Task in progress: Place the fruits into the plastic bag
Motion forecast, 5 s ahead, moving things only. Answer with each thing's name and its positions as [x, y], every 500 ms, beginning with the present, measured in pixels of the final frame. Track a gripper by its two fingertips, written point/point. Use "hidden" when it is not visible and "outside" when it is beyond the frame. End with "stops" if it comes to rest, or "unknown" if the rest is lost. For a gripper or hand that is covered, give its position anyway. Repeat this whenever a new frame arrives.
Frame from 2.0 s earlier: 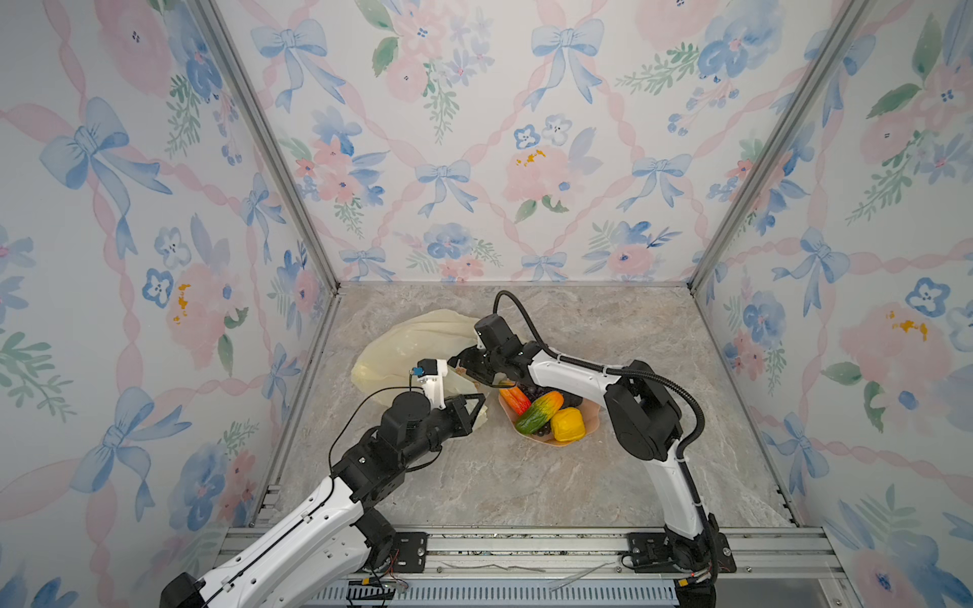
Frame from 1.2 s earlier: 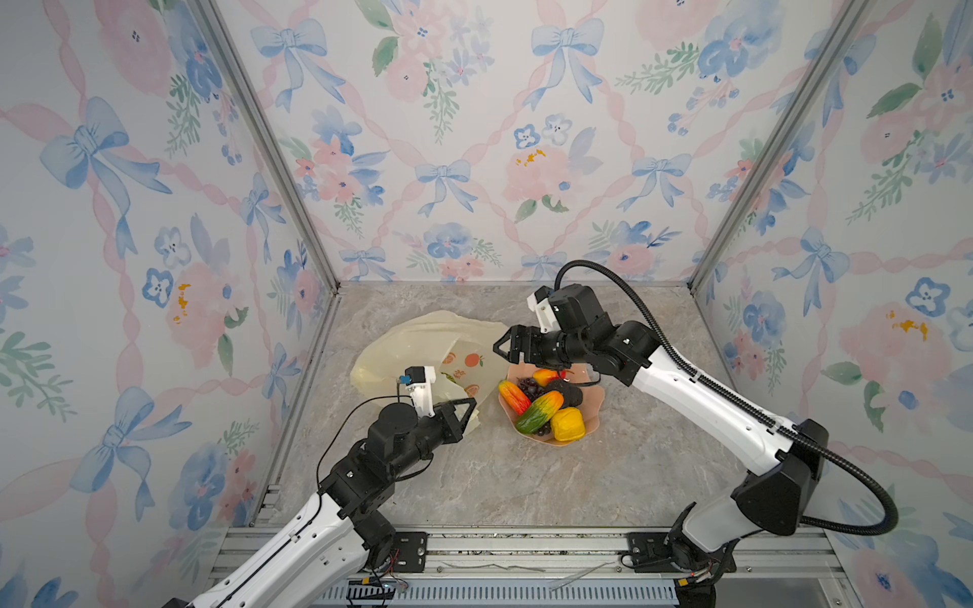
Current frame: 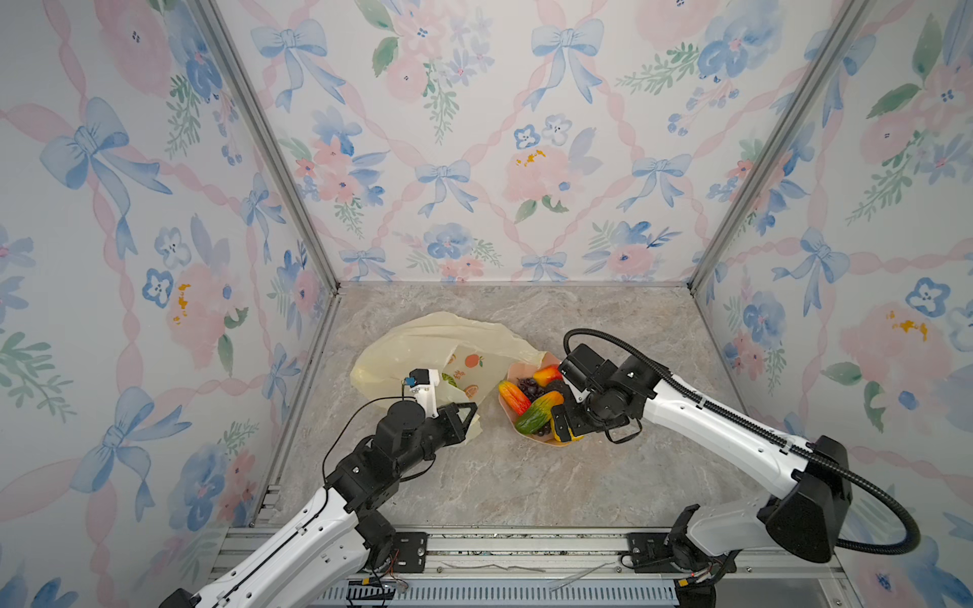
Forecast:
round yellow fruit: [567, 426] [567, 426] [568, 424] [573, 419] [589, 404] [581, 390] [558, 371] [513, 370] [490, 371] hidden hidden
robot's left gripper: [475, 406]/[476, 406] [475, 406]/[476, 405] [471, 407]/[472, 406] [468, 410]/[470, 409] [469, 410]/[470, 410] [473, 406]/[474, 406] [479, 399]/[480, 399] [482, 392]/[483, 392] [484, 389]/[485, 389] [487, 387]/[488, 387] [490, 395]/[491, 395]
robot's right gripper: [557, 432]/[597, 421] [550, 438]/[587, 428] [555, 434]/[584, 427] [562, 428]/[584, 422] [582, 414]/[606, 411] [573, 396]/[592, 397] [558, 370]/[569, 377] [501, 373]/[514, 381] [474, 376]/[487, 384] [442, 380]/[456, 389] [422, 390]/[437, 399]

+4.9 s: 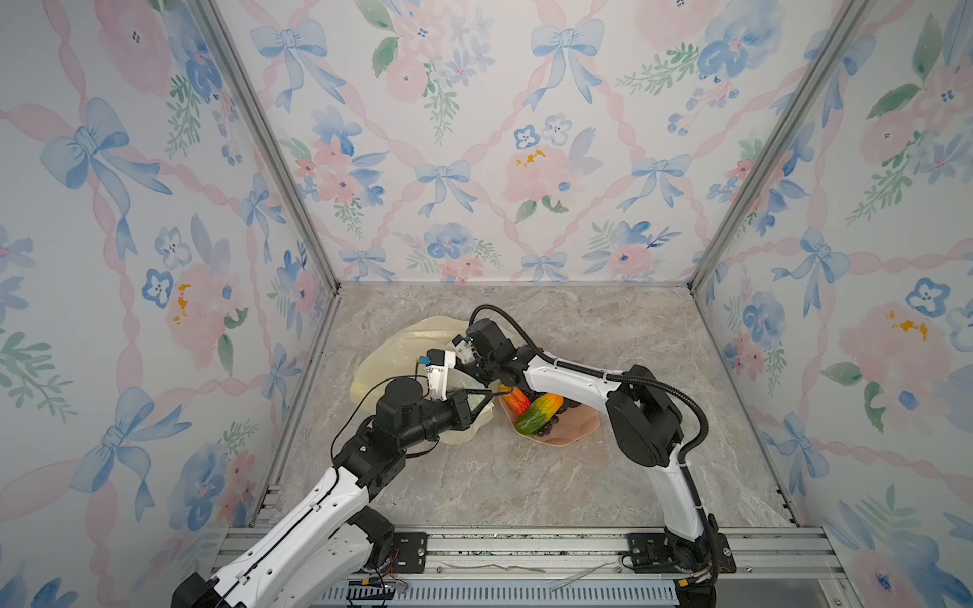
robot's right gripper: [424, 388]/[438, 397] [419, 396]/[437, 405] [416, 394]/[443, 407] [450, 345]/[474, 360] [479, 312]/[501, 330] [477, 313]/[491, 338] [515, 312]/[532, 331] [570, 378]/[605, 386] [554, 397]/[592, 403] [545, 409]/[582, 427] [538, 393]/[563, 415]

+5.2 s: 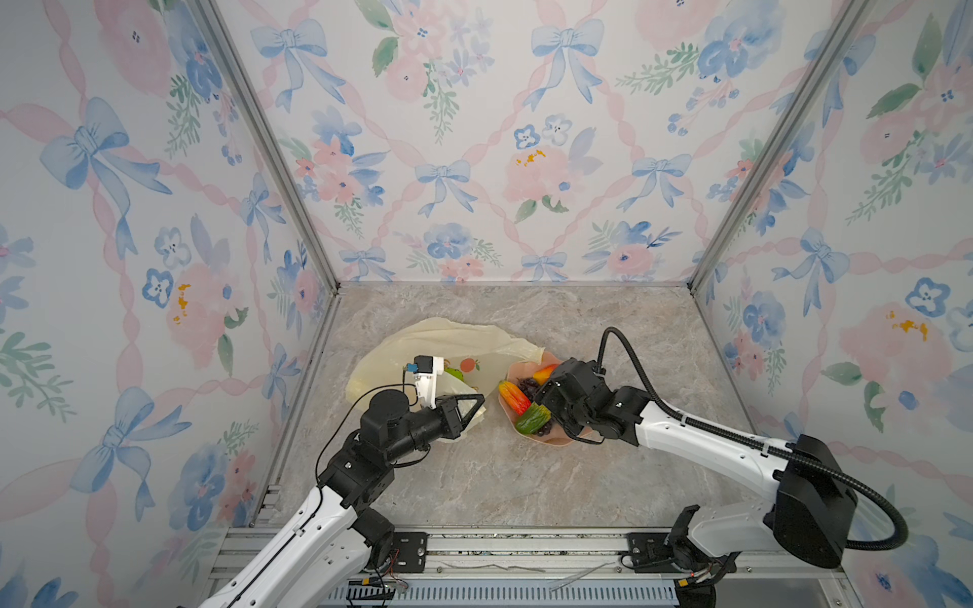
green and orange papaya: [540, 412] [540, 412] [540, 412] [544, 400] [544, 382] [509, 371] [476, 368] [459, 371] hidden hidden hidden
robot's right gripper: [534, 393]/[556, 414] [535, 396]/[553, 415] [538, 402]/[549, 414] [543, 397]/[554, 408] [547, 372]/[559, 381] [505, 362]/[517, 369] [462, 363]/[473, 370] [429, 376]/[440, 384] [414, 390]/[430, 401] [432, 372]/[450, 385] [484, 315]/[502, 330]

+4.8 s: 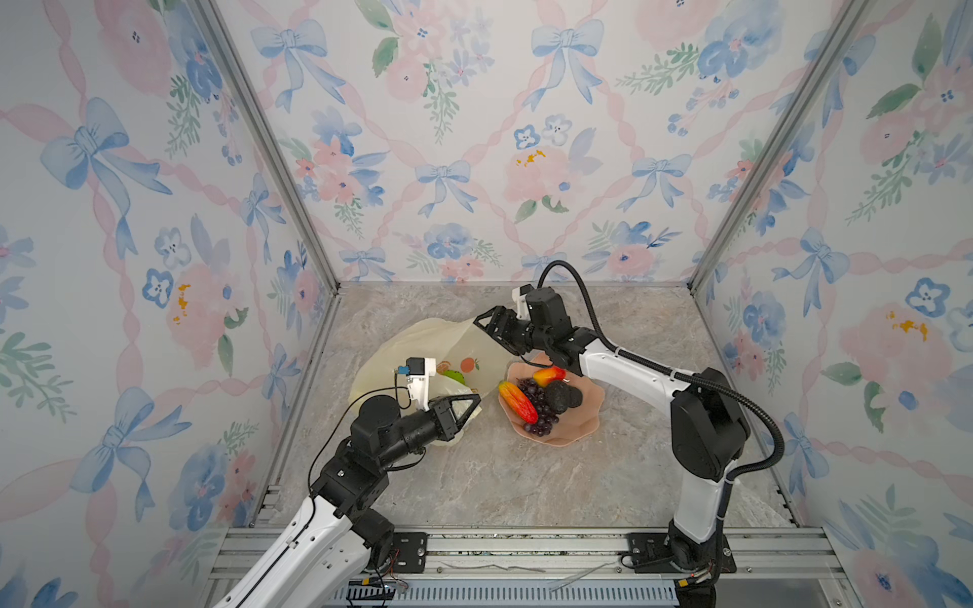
long red and yellow mango: [517, 401] [517, 401] [517, 401] [517, 401] [519, 401] [520, 401] [524, 397] [529, 382] [519, 366] [489, 365] [461, 370]
robot's right gripper: [473, 321]/[490, 336] [492, 308]/[514, 325] [521, 354]/[551, 342] [513, 416]/[542, 390] [505, 409]/[525, 392] [511, 402]/[525, 392] [514, 399]/[526, 392] [528, 381]/[540, 380] [522, 357]/[531, 361] [490, 359]/[499, 363] [451, 370]/[460, 374]

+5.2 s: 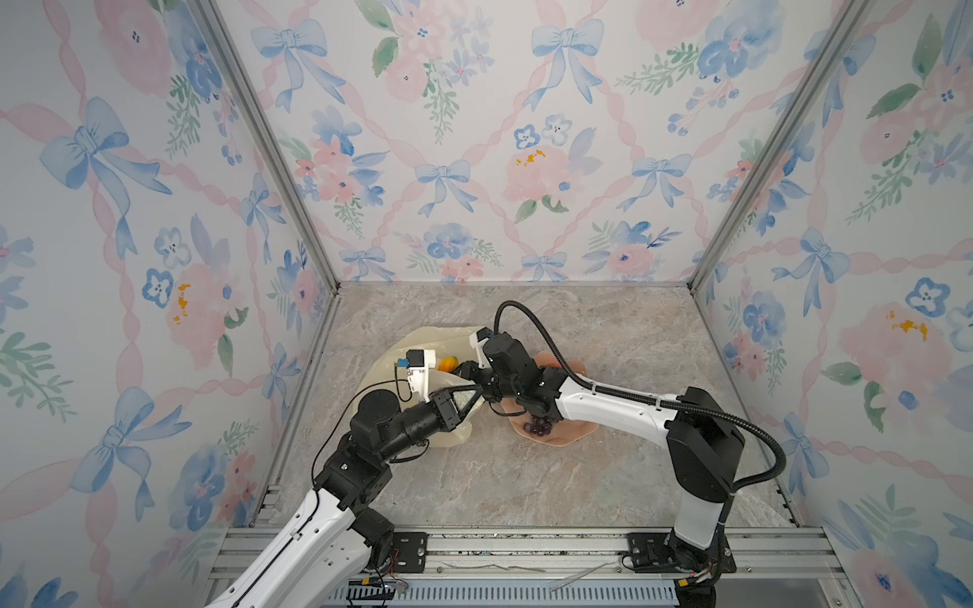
robot's right gripper: [442, 380]/[451, 384] [428, 407]/[437, 407] [404, 417]/[416, 418] [401, 413]/[418, 417] [446, 373]/[471, 371] [487, 312]/[512, 315] [503, 307]/[526, 313] [566, 341]/[602, 343] [569, 404]/[610, 401] [547, 399]/[581, 396] [541, 395]/[568, 393]

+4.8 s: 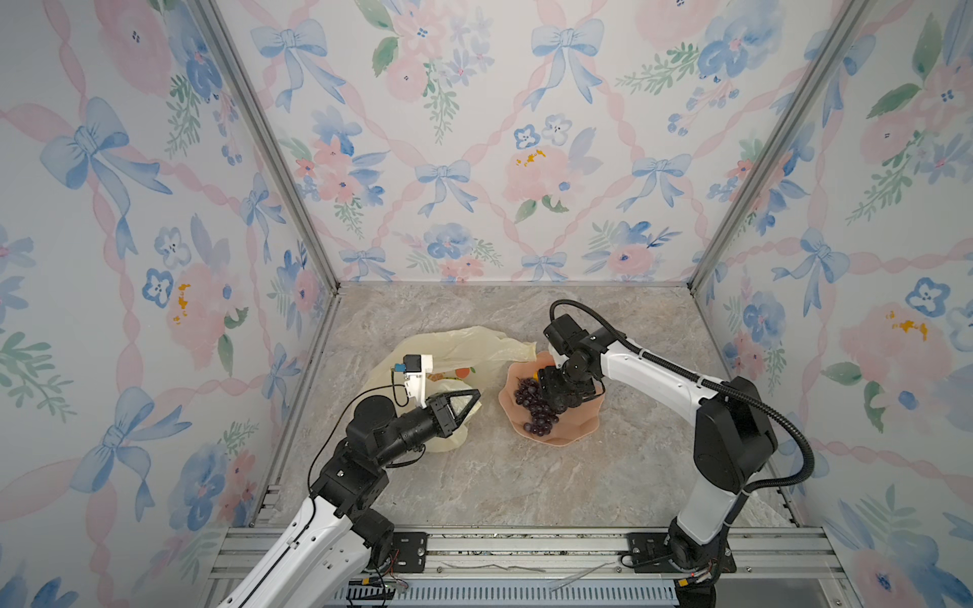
dark avocado: [556, 395] [556, 394] [562, 383] [536, 371] [508, 368] [478, 371] [468, 374] hidden hidden hidden hidden
robot's right gripper: [541, 395]/[570, 393] [544, 394]/[566, 392] [553, 384]/[573, 385] [543, 358]/[558, 366] [481, 363]/[494, 370] [447, 381]/[460, 389] [445, 390]/[459, 395] [439, 415]/[454, 417] [415, 414]/[430, 420] [407, 404]/[423, 415] [438, 379]/[458, 387]

